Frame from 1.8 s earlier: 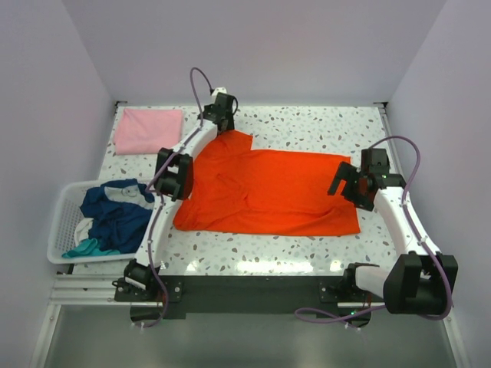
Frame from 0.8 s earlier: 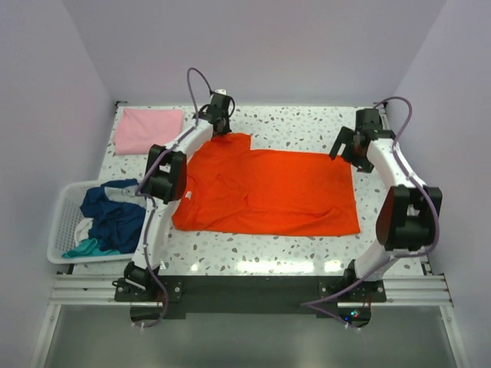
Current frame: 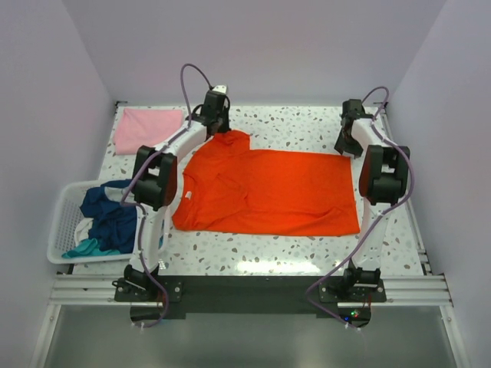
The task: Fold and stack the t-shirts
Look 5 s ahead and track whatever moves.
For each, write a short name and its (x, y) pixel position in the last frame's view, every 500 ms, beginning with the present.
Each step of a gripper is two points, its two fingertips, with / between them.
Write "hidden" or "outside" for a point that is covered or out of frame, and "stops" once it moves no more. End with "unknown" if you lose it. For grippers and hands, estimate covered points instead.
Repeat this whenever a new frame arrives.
orange t-shirt: (261, 189) (261, 189) (263, 191) (265, 194) (265, 198) (265, 202) stops
robot's left gripper: (226, 127)/(226, 127) (223, 130)/(223, 130) (218, 138)/(218, 138) (210, 154)/(210, 154) (200, 168)/(200, 168) (201, 184)/(201, 184) (194, 200)/(194, 200) (195, 213)/(195, 213) (182, 211)/(207, 204) (196, 194)/(220, 187) (200, 188)/(220, 179)
robot's right gripper: (344, 153)/(356, 157) (348, 159)/(350, 160) (350, 161)/(350, 161) (352, 160)/(352, 160) (354, 167)/(355, 167) (353, 167)/(353, 167) (352, 169)/(352, 169) (352, 179)/(354, 180) (350, 175)/(376, 187) (270, 186)/(291, 182) (213, 203)/(226, 193)

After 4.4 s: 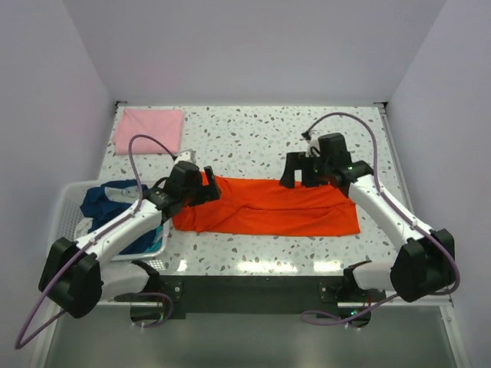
robot's left gripper: (195, 198)/(219, 191) (200, 188)/(221, 179) (199, 186)/(219, 177) (197, 185)/(217, 175) (196, 175)/(217, 166) (207, 206)/(229, 200) (217, 188)/(239, 181) (251, 145)/(270, 140) (256, 140)/(275, 134) (227, 106)/(252, 100) (207, 215)/(230, 210)
robot's right gripper: (281, 182)/(304, 180) (218, 204)/(232, 194) (207, 209)/(219, 198) (229, 235)/(241, 222) (248, 210)/(269, 200) (288, 193)/(312, 195) (292, 207)/(316, 210) (252, 264)/(274, 255) (250, 222)/(275, 217) (256, 199)/(282, 196) (252, 184)/(276, 182)

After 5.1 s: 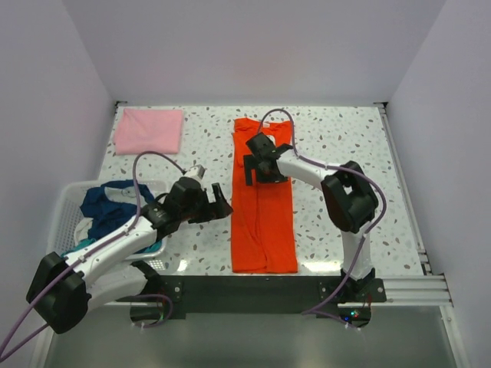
orange t-shirt: (263, 198) (262, 195) (262, 192) (262, 192) (262, 192) (262, 196) (261, 198) (261, 196) (261, 190) (261, 180) (261, 173)
robot's left gripper: (209, 214)/(231, 210) (214, 229)/(236, 227) (221, 249)/(243, 250) (226, 259)/(240, 260) (236, 263)/(236, 263) (235, 269)/(235, 269) (234, 272)/(234, 272) (234, 272)/(234, 272) (242, 250)/(242, 250) (244, 213)/(244, 213) (240, 185)/(240, 185)
robot's right gripper: (252, 183)/(276, 181) (252, 177)/(276, 175) (251, 174)/(275, 173) (278, 209)/(303, 213) (279, 232)/(305, 234) (283, 261)/(308, 263) (285, 271)/(299, 274) (290, 272)/(290, 272) (284, 247)/(284, 247) (286, 217)/(286, 217) (284, 185)/(284, 185)

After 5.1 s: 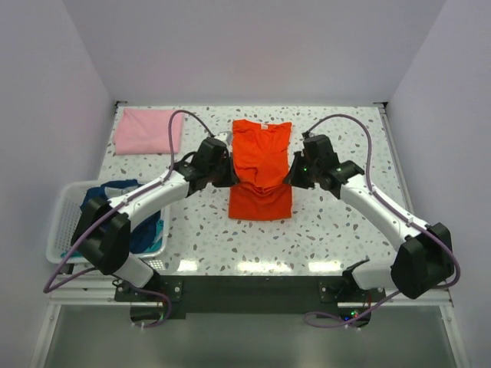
robot's left gripper: (238, 181)/(238, 181) (238, 174)/(238, 174) (237, 174)/(238, 174) (227, 172)/(248, 169) (214, 173)/(236, 170) (189, 197)/(212, 191) (191, 199)/(214, 193) (205, 202)/(226, 198) (221, 210)/(235, 208) (231, 211)/(233, 211) (232, 212)/(232, 212)
robot's right gripper: (285, 181)/(285, 181) (283, 174)/(283, 174) (283, 173)/(283, 173) (275, 164)/(289, 170) (269, 166)/(290, 172) (231, 187)/(250, 187) (217, 166)/(236, 167) (235, 155)/(257, 156) (289, 181)/(312, 187) (292, 189)/(315, 196) (284, 212)/(303, 217)

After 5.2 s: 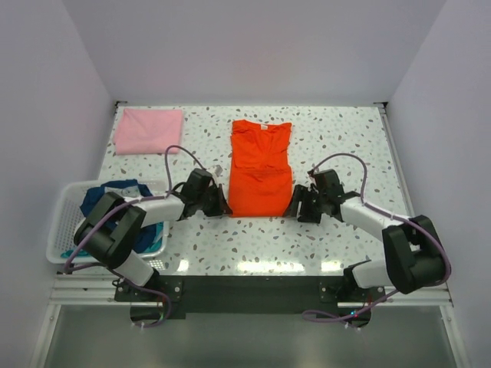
orange t-shirt: (261, 170) (261, 172) (259, 193) (259, 207) (261, 192) (259, 183) (257, 180) stops
robot's left gripper: (231, 212)/(231, 212) (230, 213)/(230, 213) (226, 238)/(226, 238) (223, 254)/(223, 254) (228, 214)/(228, 214) (222, 182)/(222, 182) (224, 162)/(224, 162) (228, 153)/(228, 153) (232, 151)/(233, 151) (221, 152)/(242, 145) (240, 154)/(261, 149)
robot's right gripper: (284, 215)/(297, 219) (287, 219)/(287, 219) (289, 243)/(289, 243) (295, 257)/(295, 257) (302, 219)/(302, 219) (295, 193)/(296, 193) (295, 176)/(295, 176) (293, 165)/(293, 165) (292, 161)/(293, 161) (285, 153)/(302, 163) (278, 157)/(295, 165)

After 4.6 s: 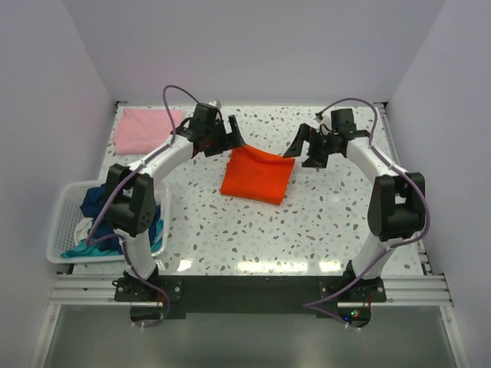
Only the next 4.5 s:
robot's left gripper: (223, 152)/(245, 145) (241, 154)/(262, 149) (242, 152)/(262, 146) (236, 154)/(256, 148) (235, 160)/(256, 156) (231, 192)/(251, 187) (218, 185)/(240, 180) (213, 171)/(236, 168) (220, 173)/(236, 172) (237, 168)/(239, 168)
robot's right gripper: (284, 156)/(301, 165) (277, 158)/(294, 167) (271, 152)/(287, 161) (269, 152)/(285, 161) (263, 158)/(278, 163) (263, 189)/(278, 198) (272, 175)/(291, 178) (303, 189)/(328, 192) (310, 196)/(337, 198) (312, 196)/(339, 198)

